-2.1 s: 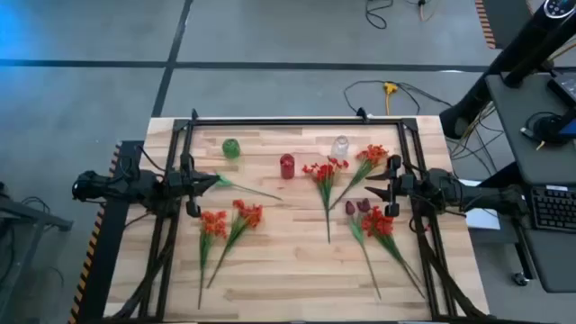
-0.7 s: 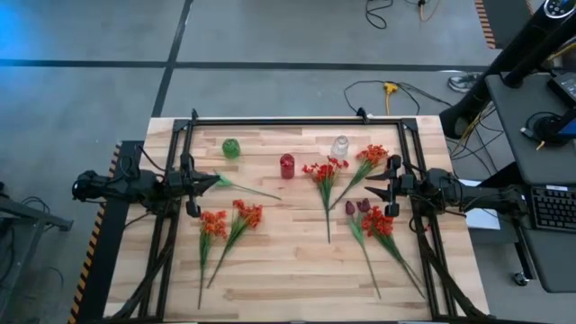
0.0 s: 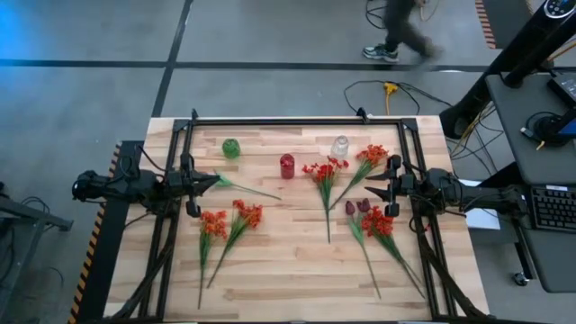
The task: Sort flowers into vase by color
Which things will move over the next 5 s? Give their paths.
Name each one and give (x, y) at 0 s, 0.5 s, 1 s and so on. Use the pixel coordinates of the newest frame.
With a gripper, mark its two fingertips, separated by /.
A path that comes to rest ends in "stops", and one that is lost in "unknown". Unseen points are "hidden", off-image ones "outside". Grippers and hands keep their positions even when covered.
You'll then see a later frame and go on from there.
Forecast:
robot's left gripper: (220, 178)/(220, 178) (217, 176)/(217, 176) (214, 173)/(214, 173) (205, 163)/(205, 163) (222, 184)/(222, 184) (236, 195)/(236, 195) (247, 227)/(247, 227) (240, 233)/(245, 238) (232, 229)/(240, 236) stops
robot's right gripper: (363, 189)/(363, 182) (363, 189)/(363, 182) (364, 180)/(364, 174) (365, 176)/(365, 171) (374, 180)/(373, 175) (367, 173)/(368, 168) (358, 177)/(360, 172) stops

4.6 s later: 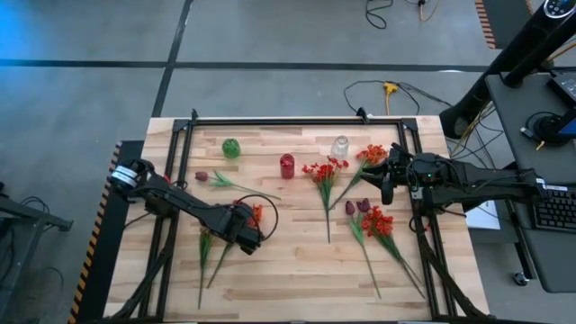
orange flower bunch: (239, 232) (239, 232) (239, 232) (241, 233) (253, 224) (275, 214) (283, 188) (282, 154) (284, 135) (286, 127) (286, 127)
robot's left gripper: (235, 225)/(243, 232) (234, 227)/(242, 234) (237, 228)/(241, 232) (241, 229)/(243, 230) (251, 224)/(253, 226) (283, 213)/(283, 216) (293, 190)/(293, 193) (285, 149)/(286, 152) (288, 132)/(289, 135) stops

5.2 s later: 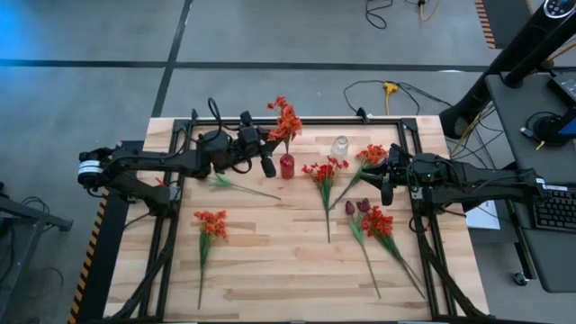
orange flower bunch: (285, 127) (285, 126) (285, 125) (286, 127) (289, 130) (291, 132) (291, 132) (291, 134) (291, 142) stops
robot's left gripper: (286, 129)/(287, 132) (285, 127)/(286, 129) (285, 128)/(286, 130) (289, 130)/(290, 132) (291, 132)/(292, 134) (291, 133)/(293, 135) (291, 135)/(292, 137) (290, 133)/(293, 138) (284, 140)/(289, 150) (266, 143)/(271, 154) (250, 141)/(256, 152)

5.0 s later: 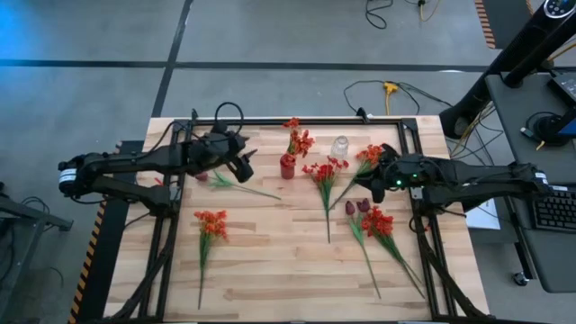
purple tulip: (361, 241) (361, 241) (361, 241) (361, 241) (361, 241) (361, 242) (361, 241) (361, 238) (350, 206) (340, 156) (339, 127)
robot's left gripper: (250, 141)/(256, 152) (241, 169)/(245, 180) (236, 196)/(237, 207) (246, 204)/(244, 217) (248, 206)/(247, 219) (244, 198)/(244, 211) (243, 198)/(243, 210) (244, 198)/(243, 210) (244, 198)/(243, 210) (245, 196)/(245, 208) (245, 189)/(247, 201)
robot's right gripper: (352, 182)/(355, 178) (351, 188)/(354, 185) (352, 203)/(357, 199) (355, 230)/(360, 227) (352, 232)/(360, 226) (347, 230)/(355, 224) (349, 226)/(352, 224) (349, 223)/(349, 223) (336, 189)/(336, 189) (332, 138)/(332, 138) (334, 114)/(334, 114)

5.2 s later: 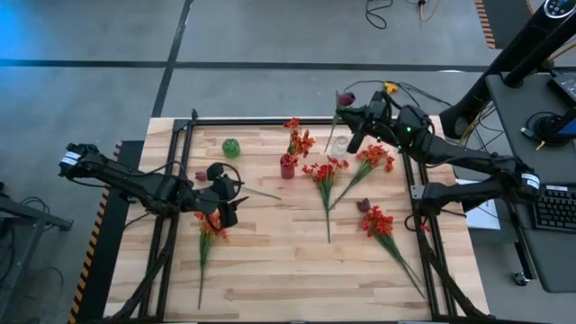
purple tulip: (338, 115) (360, 99) (357, 102) (354, 104) (352, 105) (351, 106) (346, 112) (337, 121) (331, 125) stops
robot's left gripper: (245, 184)/(248, 196) (245, 183)/(248, 195) (245, 183)/(249, 194) (245, 183)/(249, 194) (245, 183)/(249, 194) (245, 183)/(249, 194) (245, 183)/(249, 194) (245, 183)/(249, 194) (242, 193)/(246, 204) (228, 217)/(232, 225) (222, 237)/(226, 245)
robot's right gripper: (337, 108)/(337, 108) (363, 92)/(363, 92) (357, 95)/(357, 95) (352, 96)/(352, 96) (351, 97)/(351, 97) (350, 99)/(350, 99) (350, 102)/(351, 100) (348, 106)/(353, 101) (355, 112)/(360, 107) (355, 115)/(360, 110) (351, 125)/(354, 120)

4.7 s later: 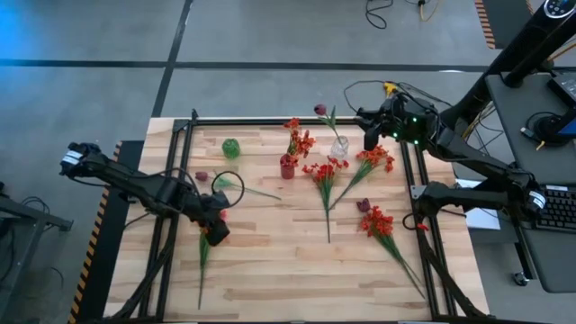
red flower bunch: (388, 242) (388, 242) (388, 242) (388, 242) (388, 242) (388, 242) (388, 242) (388, 242) (388, 242) (388, 243) (370, 233)
robot's left gripper: (224, 225)/(228, 233) (225, 234)/(229, 242) (235, 220)/(237, 230) (237, 212)/(238, 223) (239, 199)/(241, 211) (245, 208)/(244, 220) (245, 201)/(245, 213) stops
robot's right gripper: (353, 118)/(357, 113) (347, 137)/(349, 133) (346, 169)/(348, 166) (359, 188)/(362, 185) (371, 208)/(374, 205) (386, 230)/(391, 226) (385, 243)/(394, 235) (386, 243)/(394, 235) (385, 243)/(391, 237) (389, 243)/(390, 243) (387, 241)/(387, 240)

